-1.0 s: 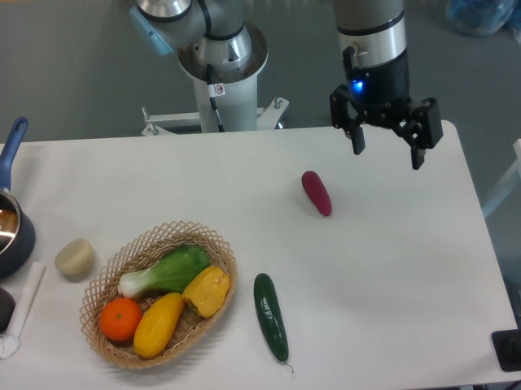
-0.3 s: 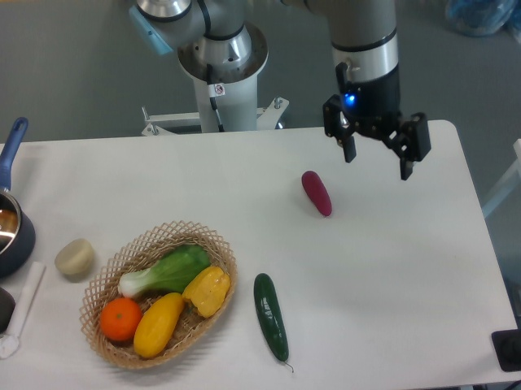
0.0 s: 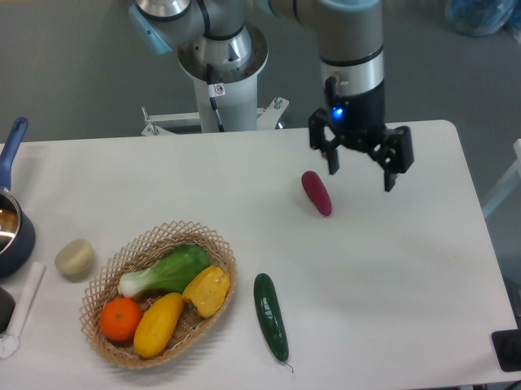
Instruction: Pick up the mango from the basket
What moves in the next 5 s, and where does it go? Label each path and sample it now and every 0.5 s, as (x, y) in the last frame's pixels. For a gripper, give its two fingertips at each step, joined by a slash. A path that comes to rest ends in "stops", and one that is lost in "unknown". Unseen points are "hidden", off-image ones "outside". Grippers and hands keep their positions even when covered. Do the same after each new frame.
gripper: (395, 181)/(342, 168) (320, 224)/(266, 217) (275, 259)/(222, 252) (248, 295)/(198, 284) (221, 310)/(176, 295) (203, 316)/(162, 297) (193, 323)/(154, 301) (191, 324)/(153, 303) (192, 327)/(154, 306) (183, 323)/(166, 314) (177, 320)/(162, 312)

